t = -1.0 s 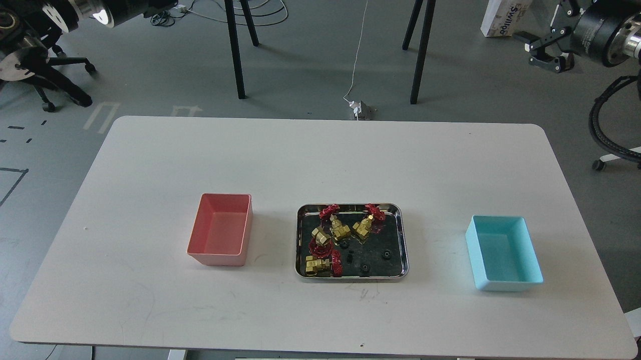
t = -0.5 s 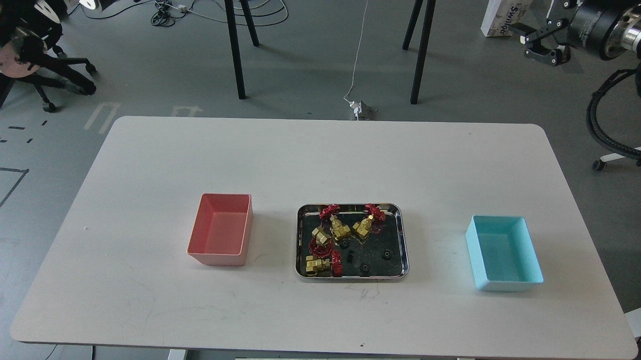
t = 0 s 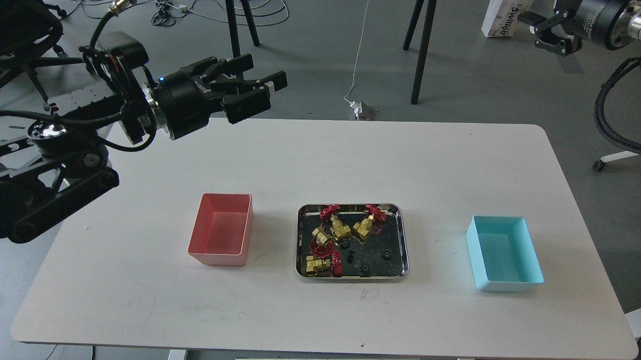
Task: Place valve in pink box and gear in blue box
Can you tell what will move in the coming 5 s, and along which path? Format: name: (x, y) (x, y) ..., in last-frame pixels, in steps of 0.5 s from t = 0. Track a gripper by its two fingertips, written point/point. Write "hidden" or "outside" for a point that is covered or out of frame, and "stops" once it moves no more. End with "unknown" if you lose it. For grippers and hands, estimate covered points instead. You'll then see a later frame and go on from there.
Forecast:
brass valve with red handwheel: (322, 242) (322, 242) (322, 242) (306, 226) (280, 201) (254, 175) (234, 199) (230, 224) stops
robot's left gripper: (279, 81)/(247, 66) (319, 207)/(290, 179) (343, 244)/(315, 222) (342, 243)/(323, 229) (327, 230)/(326, 229) (263, 158)/(261, 157) (217, 190)/(211, 188) (221, 185)/(186, 177) outside outside outside
robot's right gripper: outside/(519, 12) outside/(526, 4) outside/(527, 6) outside/(529, 3) outside/(528, 4) outside/(535, 5) outside/(535, 4) outside (361, 167)/(396, 168) (379, 252)/(404, 225) (380, 265)/(399, 240)

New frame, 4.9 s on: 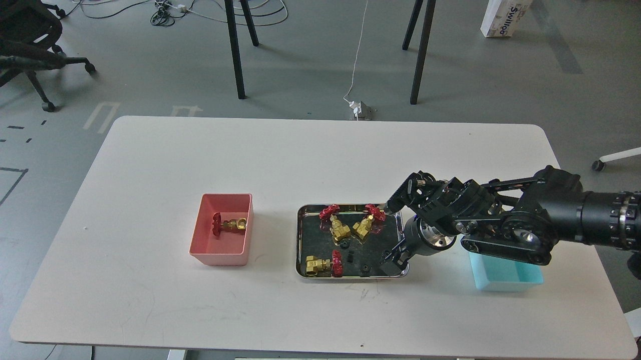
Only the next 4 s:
robot's right gripper: (384, 264)/(405, 238) (365, 267)/(381, 241) (376, 266)/(390, 243) (381, 261)/(387, 250) (379, 254)/(380, 252) (387, 221)/(388, 219) (508, 227)/(511, 225) (482, 226)/(513, 215) outside/(513, 34)

